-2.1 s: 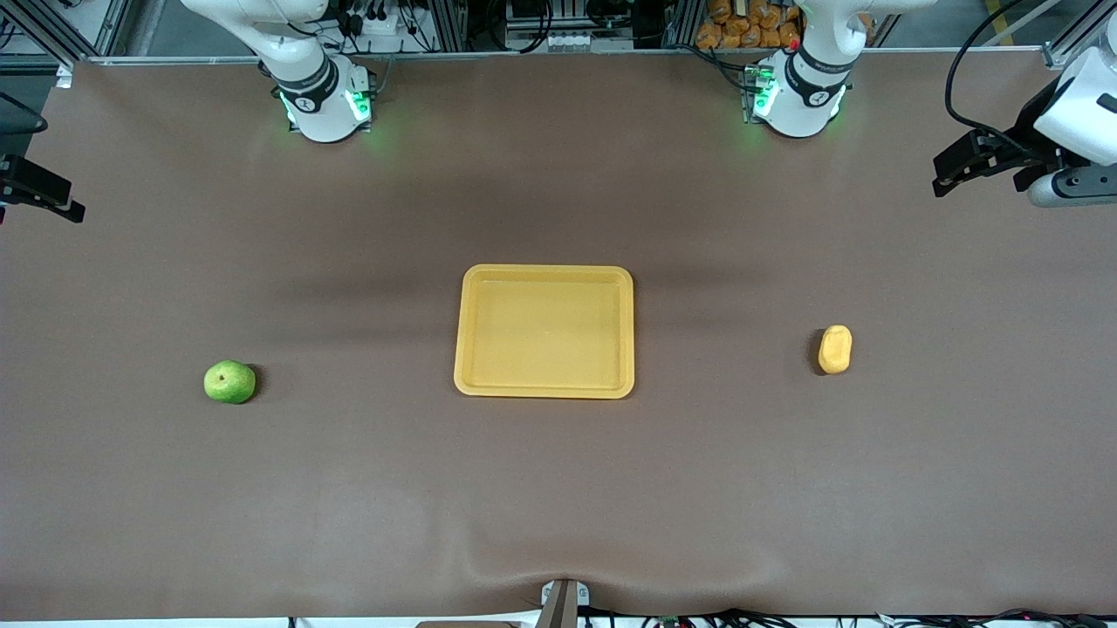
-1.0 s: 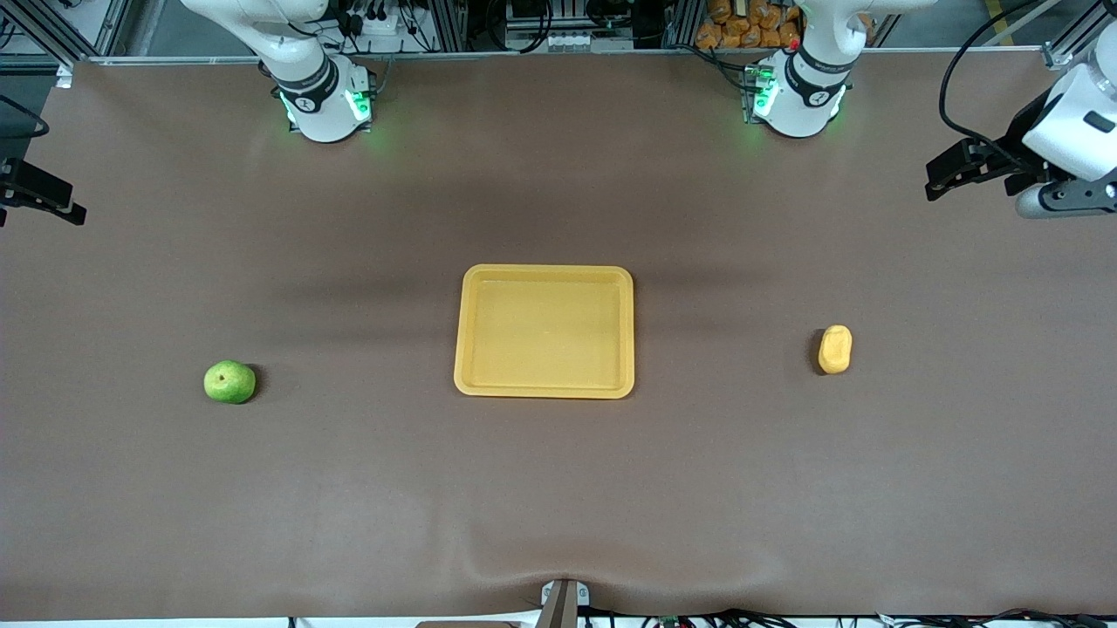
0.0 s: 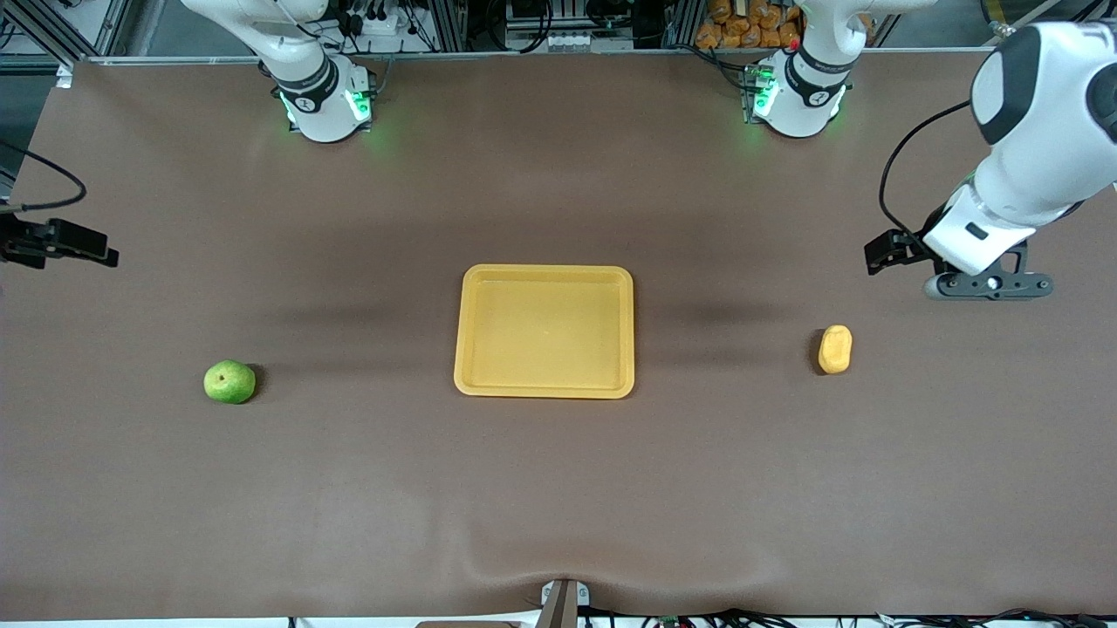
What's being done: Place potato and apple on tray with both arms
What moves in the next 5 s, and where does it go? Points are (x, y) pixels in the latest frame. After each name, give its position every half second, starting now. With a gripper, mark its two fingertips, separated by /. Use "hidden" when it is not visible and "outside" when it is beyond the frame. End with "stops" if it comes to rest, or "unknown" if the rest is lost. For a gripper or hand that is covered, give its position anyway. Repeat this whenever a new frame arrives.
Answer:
green apple: (229, 382) (229, 382) (229, 382) (229, 382) (232, 382) (241, 382) (246, 381) (251, 380) (305, 379) (427, 355) (484, 332)
robot's left gripper: (876, 275)/(939, 274) (856, 297)/(915, 299) (847, 317)/(905, 322) (833, 327)/(887, 334) (818, 338)/(869, 348) (813, 341)/(861, 355) (819, 341)/(864, 354) (820, 345)/(862, 357) (821, 347)/(856, 357) (826, 350)/(852, 357) (821, 356)/(848, 364)
robot's right gripper: (48, 262)/(115, 260) (90, 294)/(149, 293) (77, 325)/(137, 320) (140, 357)/(193, 351) (185, 369)/(233, 363) (217, 396)/(264, 388) (222, 388)/(268, 377) (230, 391)/(270, 376) (288, 392)/(325, 367) (416, 368)/(452, 341) (466, 337)/(506, 329)

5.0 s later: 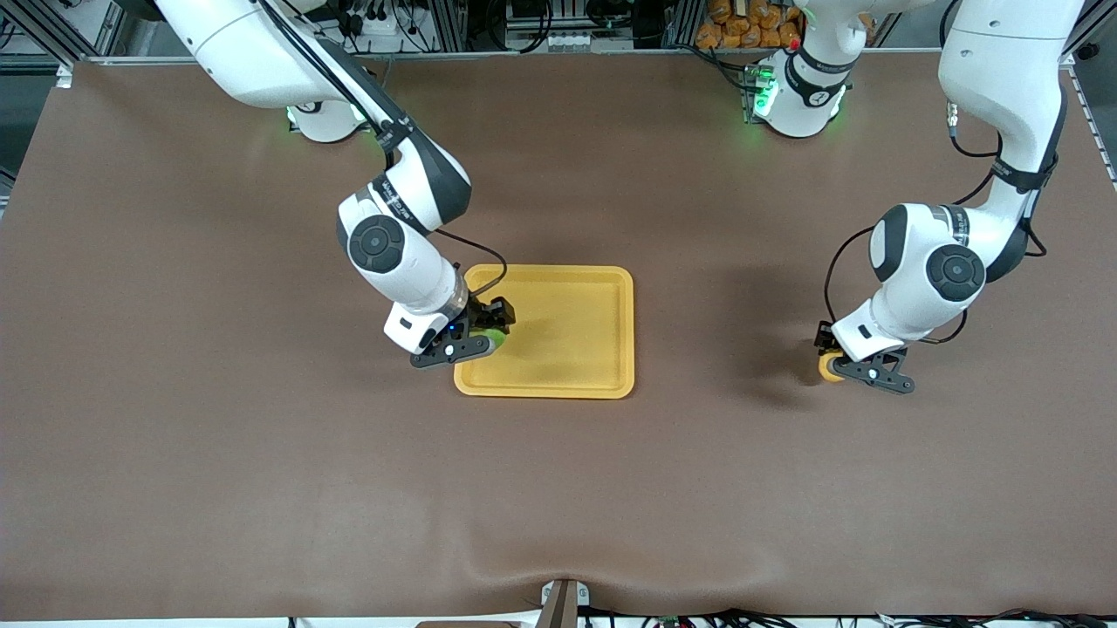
yellow potato: (834, 356) (800, 351) (741, 338) hidden hidden hidden hidden hidden hidden hidden hidden
robot's left gripper: (824, 356)/(850, 364) (788, 348)/(815, 355) (731, 335)/(758, 340) (672, 327)/(699, 330) (623, 326)/(650, 327) (605, 326)/(631, 326) (599, 328)/(624, 328) (597, 328)/(622, 329) (584, 332)/(630, 334) (610, 351)/(659, 349) (670, 359)/(724, 352)
robot's right gripper: (464, 339)/(505, 330) (467, 327)/(508, 328) (468, 327)/(508, 327) (465, 329)/(511, 329) (426, 343)/(476, 347) (305, 381)/(362, 379) (196, 406)/(253, 391) (188, 324)/(240, 303) (155, 280)/(215, 256) (150, 299)/(210, 271) (156, 286)/(216, 264)

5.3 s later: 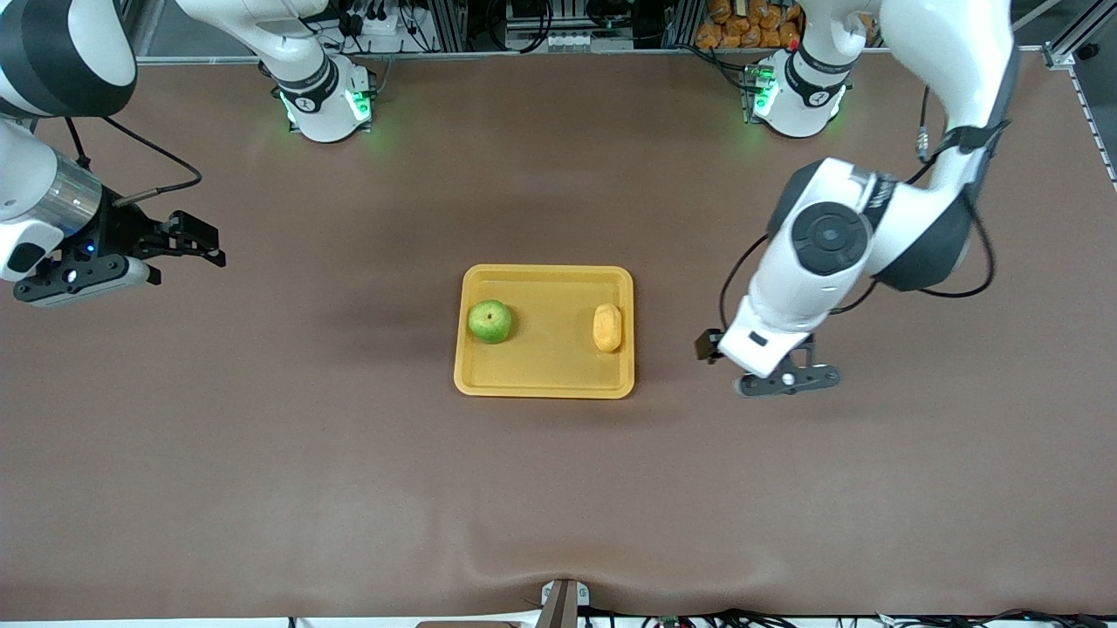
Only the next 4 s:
robot's left gripper: (716, 362)/(772, 355) (831, 338)/(898, 334) (880, 307)/(953, 303) (913, 254)/(989, 247) (910, 210)/(983, 204) (912, 187)/(986, 182) (922, 183)/(997, 176) stops
robot's right gripper: (161, 277)/(220, 260) (100, 281)/(167, 274) (44, 255)/(111, 257) (44, 243)/(106, 253) (38, 240)/(99, 251) (32, 240)/(93, 251) (18, 237)/(79, 251) stops

